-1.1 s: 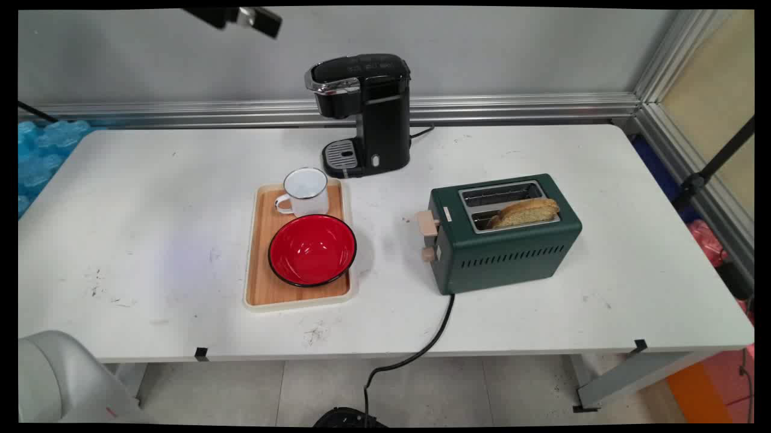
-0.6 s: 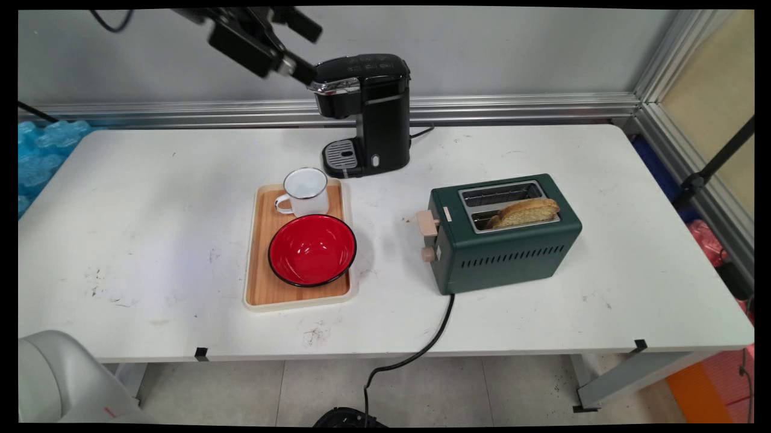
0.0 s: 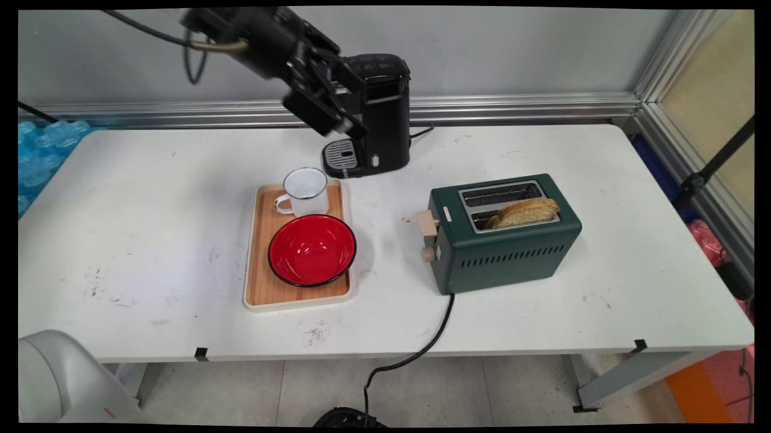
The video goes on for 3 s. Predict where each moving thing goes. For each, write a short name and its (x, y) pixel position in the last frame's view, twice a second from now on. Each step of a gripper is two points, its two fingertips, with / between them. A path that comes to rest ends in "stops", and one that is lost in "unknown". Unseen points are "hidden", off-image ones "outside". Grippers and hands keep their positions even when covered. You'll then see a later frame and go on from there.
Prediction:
beige toaster lever: (426, 224) (426, 224) (426, 224) (426, 224) (426, 226) (425, 235) (425, 239)
slice of bread: (524, 218) (524, 218) (524, 218) (524, 218) (524, 220) (520, 228) (518, 232)
black robot gripper: (363, 133)/(360, 87) (398, 174)/(402, 161) (416, 195)/(420, 189) (427, 211)/(429, 206) (430, 223)/(431, 218) (429, 232)/(430, 227) (428, 237)/(429, 232)

